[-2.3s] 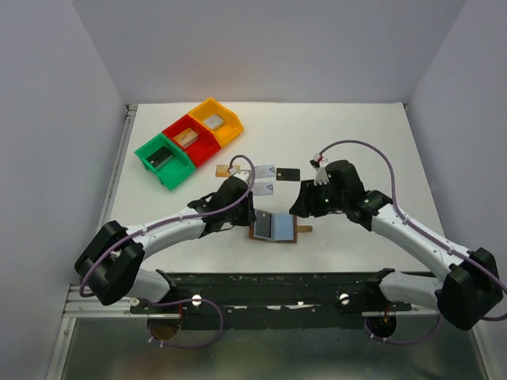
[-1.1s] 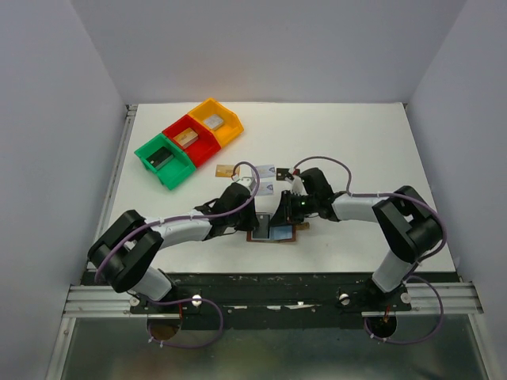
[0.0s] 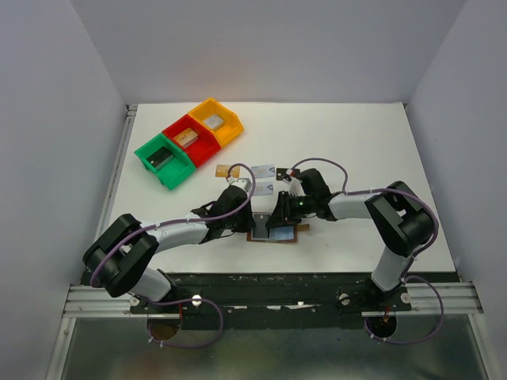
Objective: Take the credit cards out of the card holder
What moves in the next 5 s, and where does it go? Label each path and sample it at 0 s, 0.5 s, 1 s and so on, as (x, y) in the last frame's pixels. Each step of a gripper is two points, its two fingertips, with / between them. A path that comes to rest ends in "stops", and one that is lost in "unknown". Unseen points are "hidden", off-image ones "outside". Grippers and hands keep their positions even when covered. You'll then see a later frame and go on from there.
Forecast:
robot's right gripper: (266, 225)/(271, 225) (264, 224)/(270, 226) (262, 224)/(267, 226) (260, 225)/(264, 227) (260, 225)/(264, 227) (259, 226)/(263, 228) (258, 228)/(262, 230) (262, 229)/(265, 230) stops

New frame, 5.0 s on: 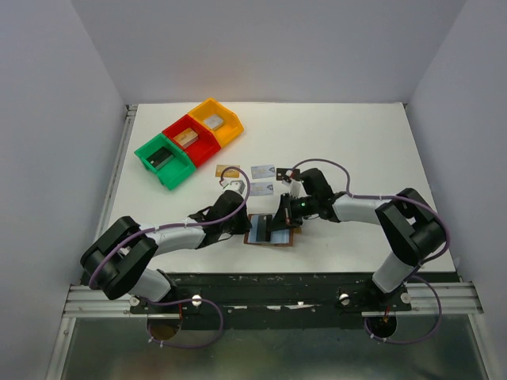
black credit card: (264, 228) (270, 222) (275, 215) (265, 243) (265, 251) (265, 246) (258, 222) (242, 197) (241, 193) (241, 193) (258, 191)
robot's left gripper: (251, 225)/(251, 225) (247, 227)/(247, 227) (241, 209)/(259, 209) (249, 208)/(259, 224) (262, 227)/(264, 238) (265, 240)/(265, 240) (249, 213)/(249, 213) (229, 191)/(229, 191) (228, 188)/(228, 188) (228, 188)/(228, 188) (213, 187)/(219, 184)
robot's right gripper: (268, 229)/(268, 229) (276, 227)/(276, 227) (284, 214)/(284, 214) (271, 243)/(271, 243) (272, 250)/(272, 250) (272, 250)/(272, 249) (282, 210)/(288, 202) (268, 197)/(270, 195) (254, 203)/(255, 202) (253, 202)/(253, 202) (280, 181)/(280, 181)

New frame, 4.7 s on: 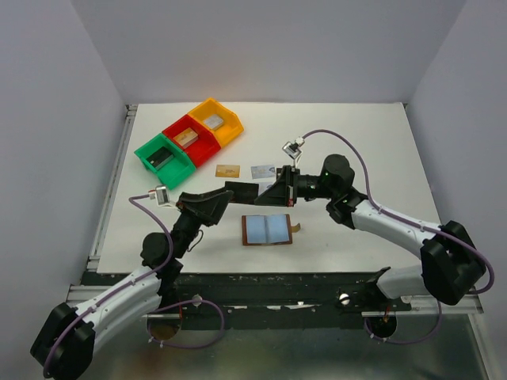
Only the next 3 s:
black credit card: (242, 192) (270, 190) (292, 189) stops
robot's left gripper: (227, 187)/(229, 190) (211, 190)/(222, 185) (218, 198)/(236, 194) (221, 200)/(239, 197) (222, 199)/(239, 197) (221, 200)/(239, 198) (205, 209)/(228, 199)
robot's right gripper: (256, 201)/(256, 201) (294, 177)/(294, 177) (298, 190)/(298, 190) (298, 193)/(298, 193) (300, 192)/(303, 193) (308, 187)/(315, 191) (315, 202)/(326, 200)

